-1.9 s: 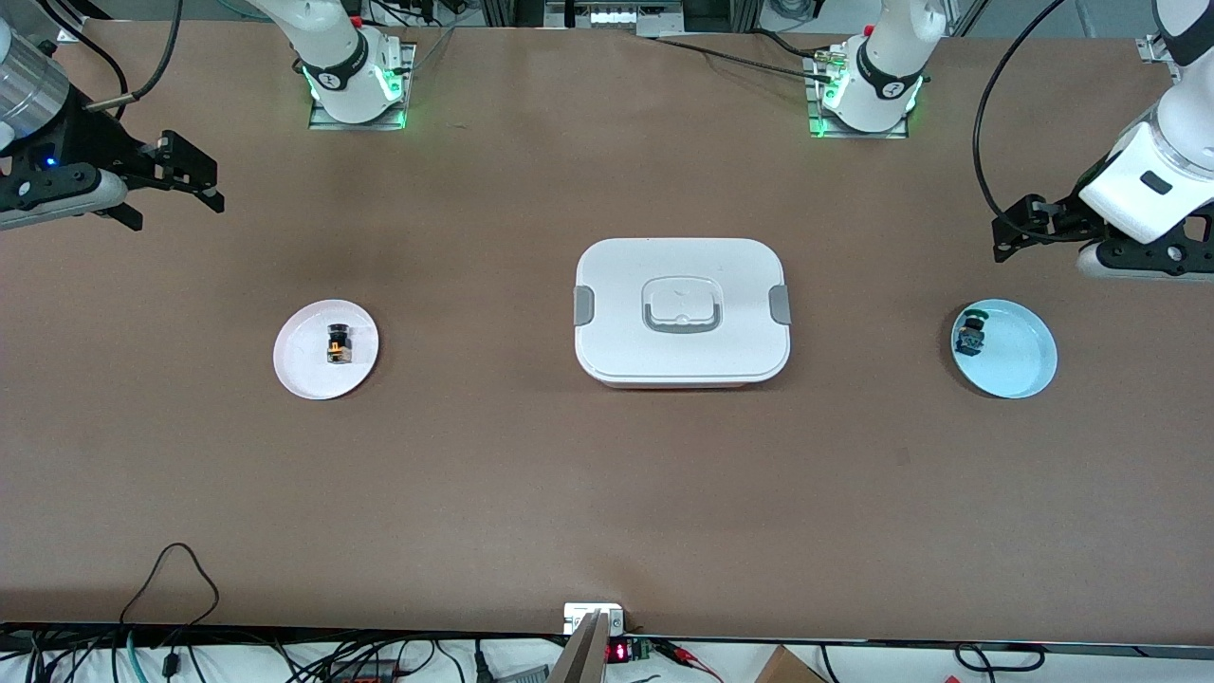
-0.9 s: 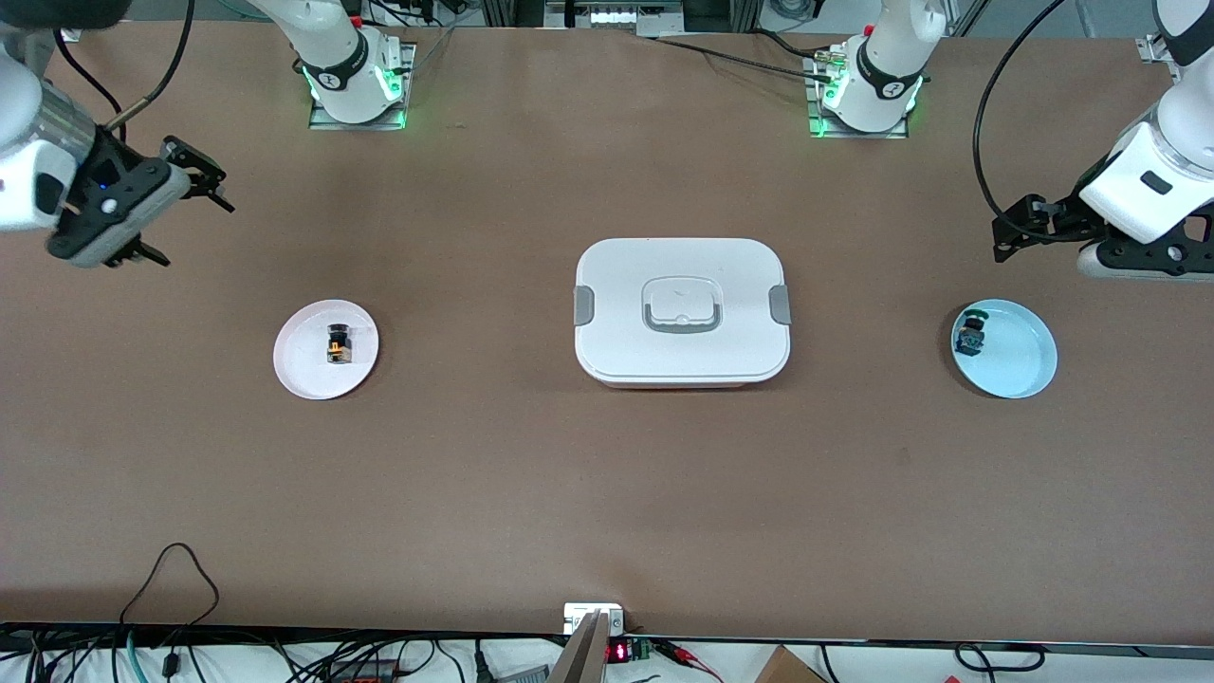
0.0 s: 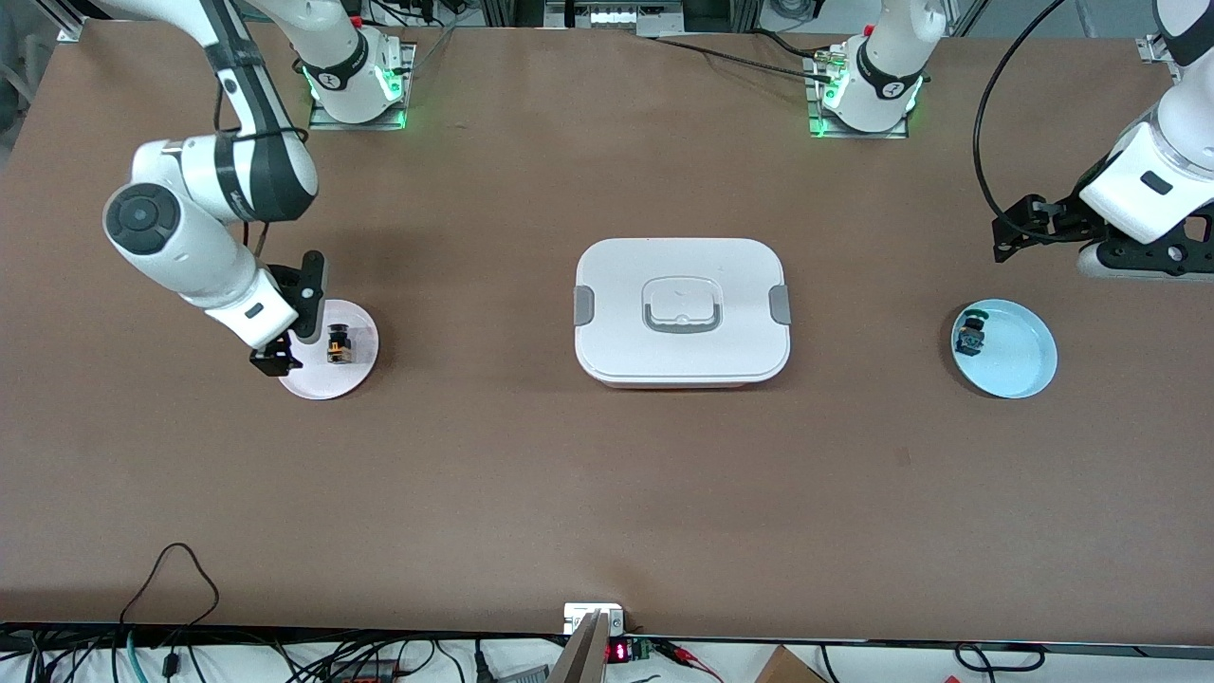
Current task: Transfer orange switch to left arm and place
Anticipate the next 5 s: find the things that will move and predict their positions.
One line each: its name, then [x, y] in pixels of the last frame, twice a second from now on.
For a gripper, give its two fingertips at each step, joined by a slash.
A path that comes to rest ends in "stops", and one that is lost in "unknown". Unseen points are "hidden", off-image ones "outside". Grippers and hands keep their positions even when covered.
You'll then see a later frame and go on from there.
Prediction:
orange and black switch: [340, 343] [340, 343] [340, 343] [340, 343] [340, 343] [340, 343] [340, 343] [340, 343] [338, 342] [341, 330] [417, 292]
robot's right gripper: [293, 364]/[301, 312] [321, 377]/[325, 328] [326, 375]/[325, 327] [328, 373]/[325, 325] [332, 368]/[329, 320] [336, 366]/[331, 319] [339, 365]/[336, 318] [339, 366]/[336, 319] [334, 363]/[332, 328] [334, 350]/[331, 313] [406, 312]/[402, 271]

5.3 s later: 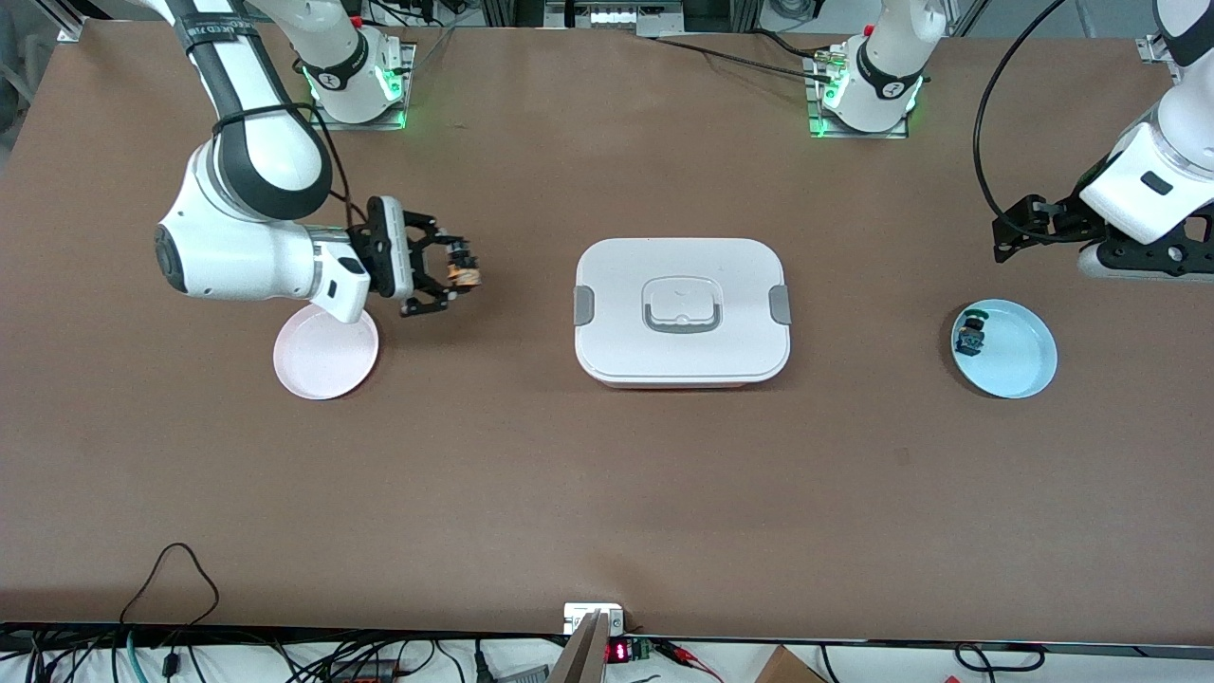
orange and black switch: [463, 269] [569, 224] [634, 198] [686, 179] [711, 176] [711, 178] [710, 178] [710, 177] [714, 176] [725, 176] [739, 180]
robot's left gripper: [999, 256]/[1078, 259] [968, 235]/[1039, 242] [899, 201]/[951, 216] [853, 182]/[868, 205] [785, 205]/[784, 227] [728, 191]/[724, 212] [695, 172]/[694, 182] [700, 169]/[698, 177] [700, 168]/[698, 177] [710, 172]/[709, 182] [720, 172]/[720, 183]
robot's right gripper: [464, 288]/[458, 245] [577, 244]/[571, 194] [660, 207]/[656, 151] [709, 187]/[706, 128] [713, 204]/[711, 147] [714, 203]/[712, 147] [713, 204]/[711, 147] [716, 201]/[714, 144] [716, 201]/[714, 144] [708, 218]/[706, 149] [618, 258]/[611, 179]

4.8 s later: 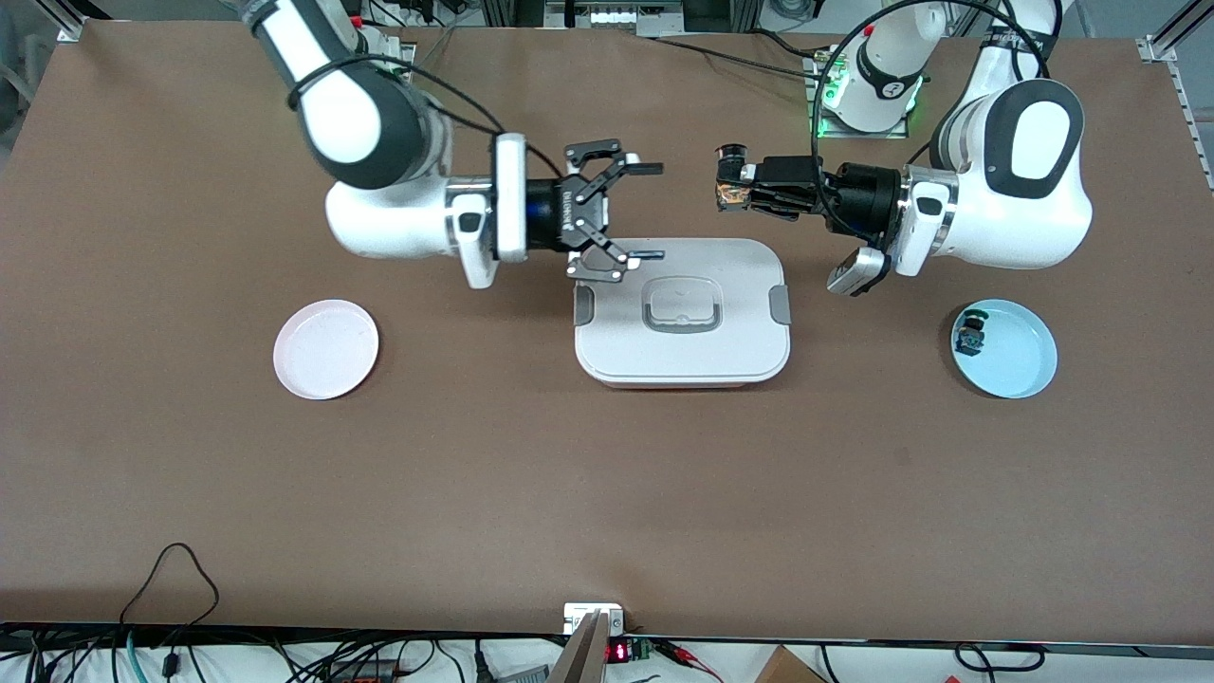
orange and black switch: [732, 176] [749, 185] [851, 228] hidden hidden hidden hidden hidden [1019, 355] stops
robot's left gripper: [720, 173]/[718, 184] [734, 179]/[739, 192] [837, 218]/[851, 231] [955, 253]/[970, 268] [997, 313]/[1007, 331] [1015, 342]/[1019, 360] [1018, 348]/[1021, 365] [1016, 341]/[1021, 373] [1023, 319]/[1035, 368] [1010, 308]/[1043, 353] [1014, 293]/[1063, 335]
robot's right gripper: [665, 250]/[664, 171] [526, 258]/[508, 182] [414, 252]/[391, 180] [321, 249]/[308, 177] [194, 246]/[226, 186] [166, 215]/[227, 178] [173, 204]/[239, 176] [132, 235]/[204, 214] [152, 278]/[225, 265] stops

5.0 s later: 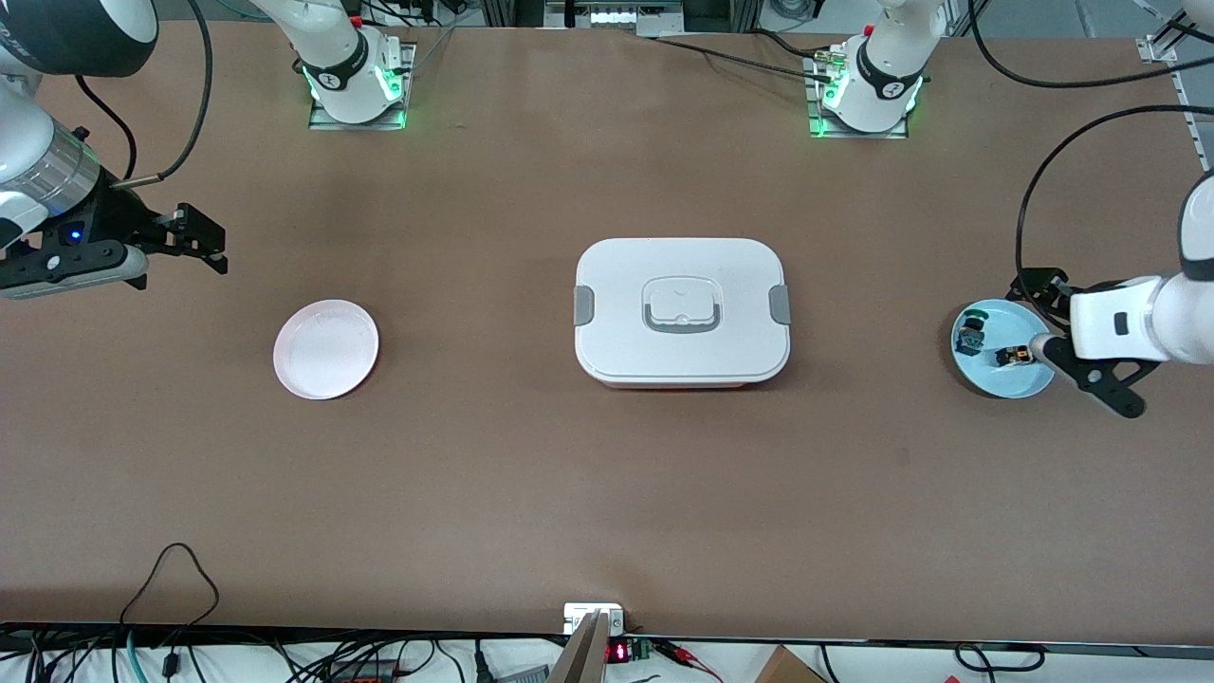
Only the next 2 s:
robot's left gripper: [1013, 293]/[1065, 334] [1011, 290]/[1086, 294] [1008, 254]/[1083, 256] stops

